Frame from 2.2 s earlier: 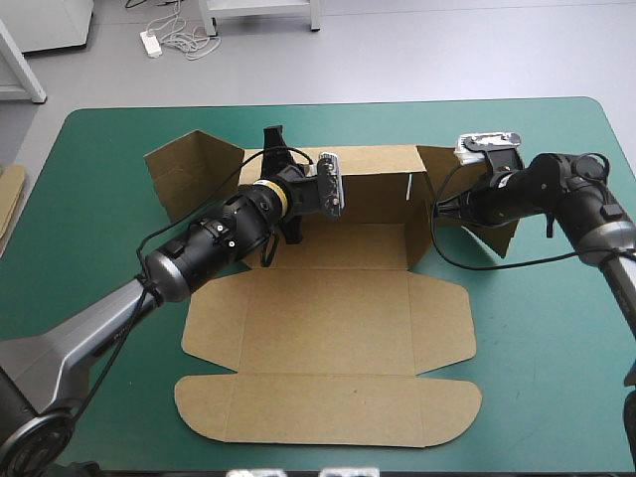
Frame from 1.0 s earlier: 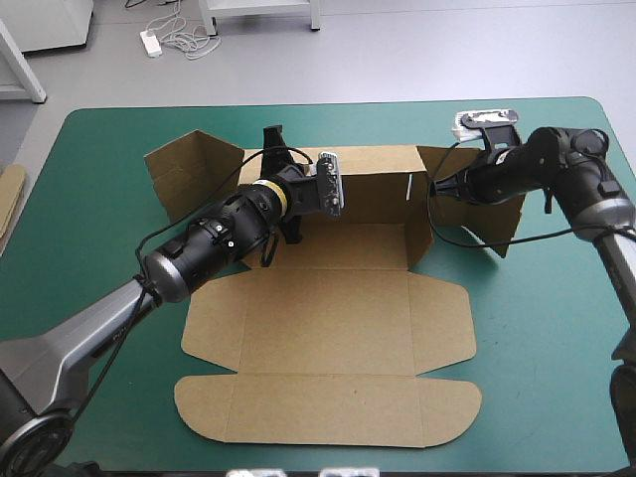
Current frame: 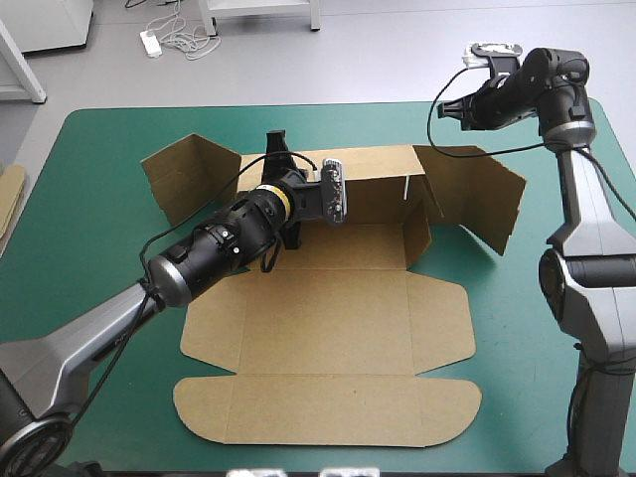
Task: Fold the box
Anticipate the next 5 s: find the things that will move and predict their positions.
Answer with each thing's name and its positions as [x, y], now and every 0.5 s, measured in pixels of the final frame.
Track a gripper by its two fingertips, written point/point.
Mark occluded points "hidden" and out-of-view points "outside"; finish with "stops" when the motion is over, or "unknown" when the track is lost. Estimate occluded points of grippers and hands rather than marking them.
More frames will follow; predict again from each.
right gripper: [461, 119]/[467, 128] [452, 135]/[458, 144] [444, 156]/[450, 166] [441, 176]/[447, 185] [434, 197]/[439, 206] [422, 220]/[426, 228] [408, 230]/[412, 238] [399, 235]/[403, 243] [389, 225]/[393, 233] stops

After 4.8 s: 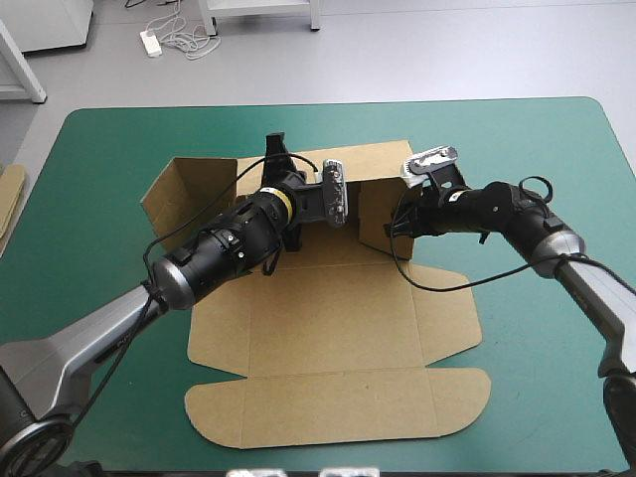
brown cardboard box: [321, 296] [319, 302] [319, 304] [333, 309] [337, 310] [337, 314] [352, 312] [367, 309] [369, 296] [366, 285] [366, 283]
left gripper: [312, 187]/[314, 202] [308, 184]/[310, 201] [306, 177]/[313, 221] [325, 196]/[338, 259] [269, 128]/[297, 175] [109, 109]/[125, 135] [89, 135]/[103, 155] [70, 160]/[80, 175] [68, 163]/[78, 178] [73, 157]/[83, 177] [75, 155]/[85, 177]
right gripper: [384, 226]/[388, 233] [385, 220]/[391, 229] [384, 216]/[390, 225] [386, 216]/[391, 225] [388, 216]/[394, 225] [390, 216]/[397, 224] [409, 207]/[418, 212] [429, 198]/[439, 201] [417, 186]/[430, 186] [432, 159]/[460, 153] [427, 164]/[454, 159]

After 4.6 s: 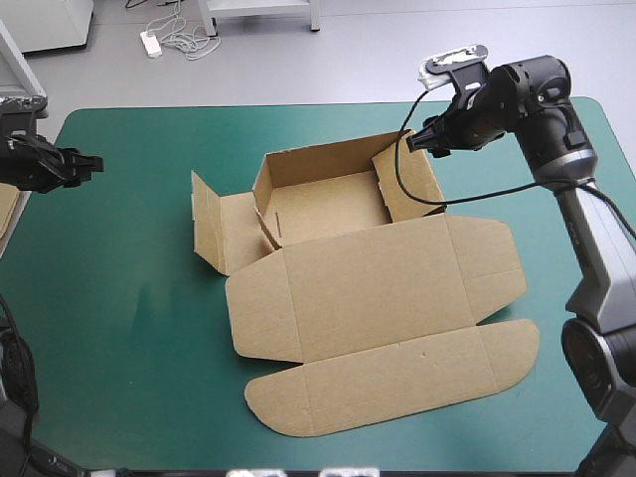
brown cardboard box: [366, 283] [366, 283] [366, 283] [372, 265] [382, 233] [376, 191] [362, 186] [372, 192] [385, 197] [391, 200] [395, 205]
left gripper: [74, 156]/[84, 177] [76, 155]/[86, 177] [78, 154]/[88, 177] [83, 154]/[94, 177] [90, 155]/[103, 176] [121, 159]/[132, 178] [180, 157]/[187, 175] [214, 139]/[217, 152] [227, 124]/[229, 135] [250, 120]/[252, 130] [281, 120]/[282, 128]
right gripper: [435, 154]/[465, 147] [425, 167]/[452, 161] [415, 179]/[438, 176] [424, 166]/[443, 165] [449, 134]/[462, 136] [474, 97]/[486, 101] [471, 92]/[483, 96] [471, 95]/[483, 99] [472, 97]/[484, 101] stops

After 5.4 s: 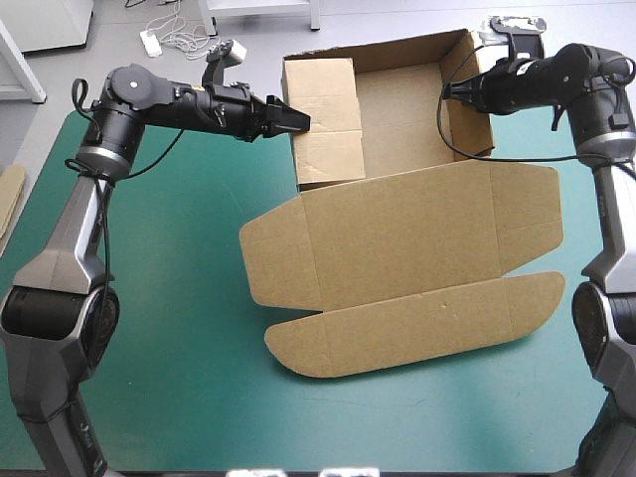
brown cardboard box: [399, 210] [381, 210] [370, 219] [360, 228] [351, 235] [342, 250] [332, 265] stops
left gripper: [307, 119]/[308, 126] [301, 137]/[297, 146] [283, 138]/[286, 145] [264, 140]/[275, 144] [254, 143]/[269, 147] [254, 157]/[268, 160] [253, 170]/[267, 173] [253, 174]/[267, 177] [253, 180]/[268, 183] [242, 179]/[276, 186] [223, 134]/[257, 137]
right gripper: [469, 104]/[481, 108] [457, 112]/[468, 116] [447, 122]/[458, 125] [437, 132]/[449, 134] [428, 139]/[440, 141] [416, 157]/[428, 159] [404, 174]/[416, 176] [401, 175]/[413, 177] [400, 184]/[413, 186] [400, 181]/[427, 179] [413, 154]/[448, 151]

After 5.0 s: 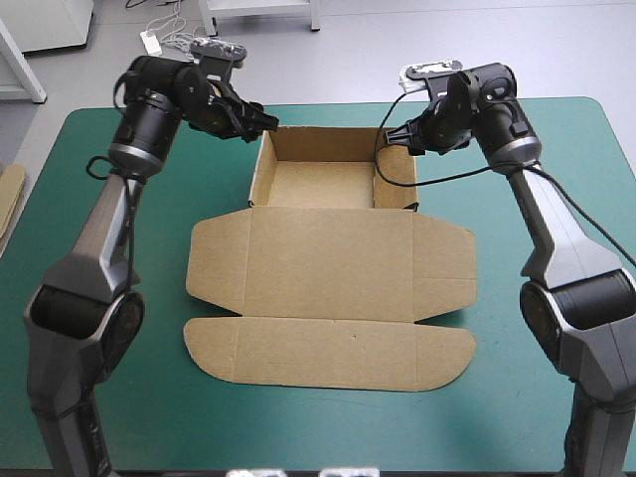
brown cardboard box: [330, 263] [330, 263] [330, 263] [330, 263] [368, 269] [427, 258] [481, 253] [498, 257] [515, 262] [521, 263] [521, 263]
left gripper: [224, 134]/[257, 136] [172, 195]/[213, 199] [121, 256]/[168, 262] [70, 317]/[123, 325] [62, 315]/[116, 323] [55, 312]/[110, 320] [52, 309]/[107, 316] [48, 307]/[104, 315] [44, 306]/[100, 313] [30, 297]/[90, 298] [21, 282]/[84, 282]
right gripper: [413, 154]/[448, 151] [407, 165]/[440, 161] [400, 175]/[431, 171] [394, 186]/[422, 182] [421, 175]/[433, 175] [490, 168]/[501, 169] [558, 172]/[574, 173] [572, 181]/[597, 183] [585, 190]/[621, 192] [590, 141]/[629, 144] [490, 132]/[533, 131]

